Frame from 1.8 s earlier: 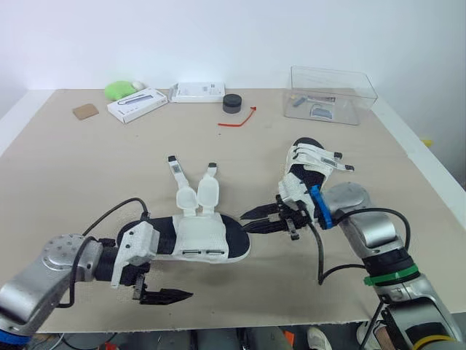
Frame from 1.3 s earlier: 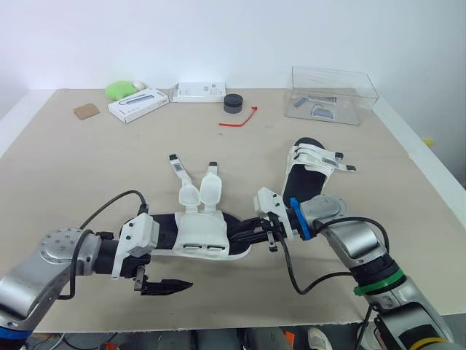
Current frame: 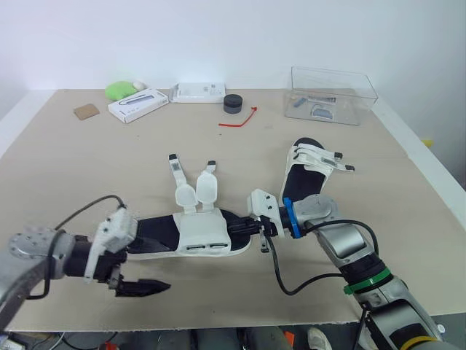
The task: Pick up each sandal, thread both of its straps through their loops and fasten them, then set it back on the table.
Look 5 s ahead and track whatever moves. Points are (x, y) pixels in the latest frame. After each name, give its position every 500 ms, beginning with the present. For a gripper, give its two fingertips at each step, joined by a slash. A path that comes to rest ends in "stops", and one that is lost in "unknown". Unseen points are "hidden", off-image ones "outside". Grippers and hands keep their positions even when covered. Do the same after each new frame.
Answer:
left gripper: (171, 286)/(169, 249) (174, 202)/(165, 209) (194, 179)/(182, 191) (201, 164)/(187, 179) (196, 153)/(186, 166) (191, 156)/(188, 159) (198, 183)/(198, 182) (197, 208)/(202, 195) (180, 221)/(184, 189) (182, 230)/(178, 200) (202, 232)/(187, 217)

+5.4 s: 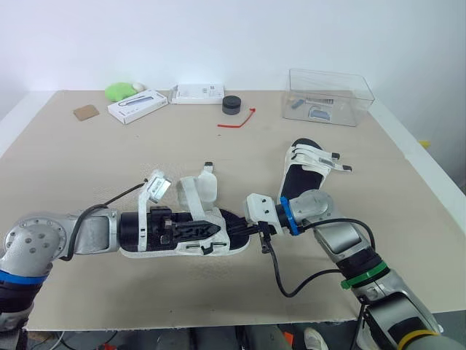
left gripper: (221, 228)/(204, 219) (217, 227)/(213, 225) (206, 206)/(203, 206) (202, 213)/(199, 212) (199, 221)/(196, 220) (201, 226)/(198, 224) (202, 240)/(198, 235) (204, 232)/(195, 221) (206, 226)/(200, 220) (198, 258)/(191, 235) (172, 268)/(171, 229)

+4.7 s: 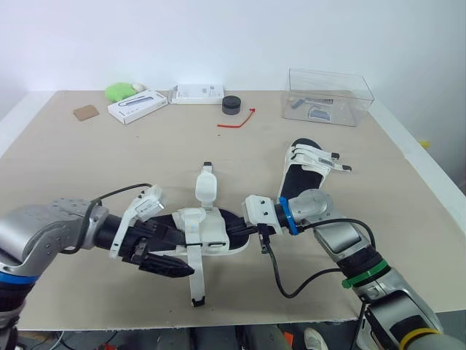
left gripper: (195, 271)/(188, 241) (181, 270)/(191, 229) (180, 282)/(202, 253) (192, 289)/(208, 271) (209, 293)/(214, 287) (210, 256)/(211, 254) (209, 208)/(206, 209) (201, 200)/(198, 202) (194, 202)/(191, 205) (193, 195)/(188, 195) (194, 190)/(188, 187)

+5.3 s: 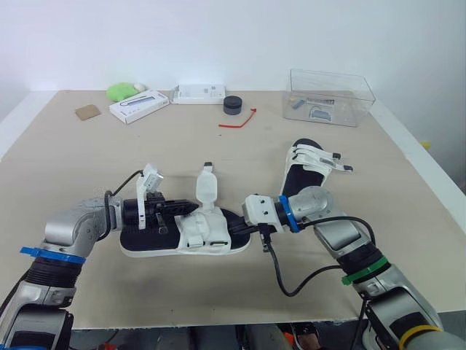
left gripper: (199, 206)/(195, 204) (191, 185)/(188, 187) (202, 164)/(191, 177) (219, 156)/(205, 174) (226, 150)/(212, 166) (229, 152)/(217, 162) (225, 154)/(220, 158) (227, 198)/(226, 194) (216, 233)/(221, 224) (206, 249)/(218, 215) (200, 292)/(196, 262)

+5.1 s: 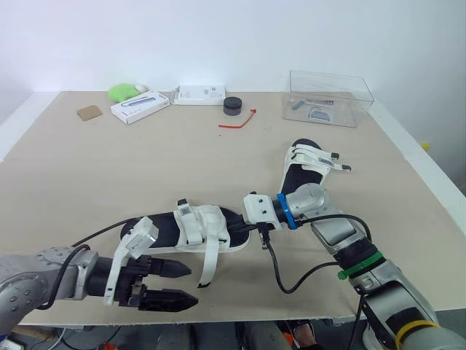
left gripper: (199, 300)/(192, 271) (217, 280)/(209, 264) (219, 265)/(215, 263) (217, 200)/(214, 201) (229, 214)/(226, 214) (231, 224)/(228, 223) (229, 224)/(226, 223) (228, 228)/(225, 227) (228, 238)/(224, 235) (226, 236)/(222, 231) (224, 226)/(218, 218)

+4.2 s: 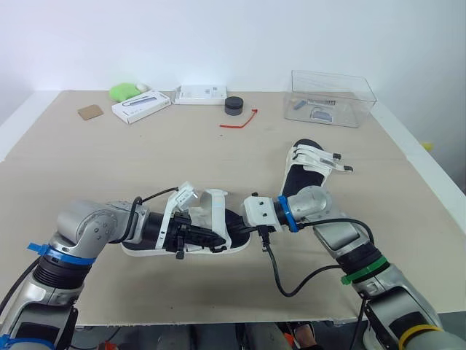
left gripper: (227, 242)/(224, 239) (225, 232)/(220, 226) (224, 222)/(217, 213) (230, 211)/(218, 198) (227, 215)/(223, 212) (229, 211)/(221, 206) (228, 218)/(222, 213) (228, 224)/(223, 221) (225, 230)/(221, 226) (211, 229)/(209, 220) (201, 231)/(200, 218)

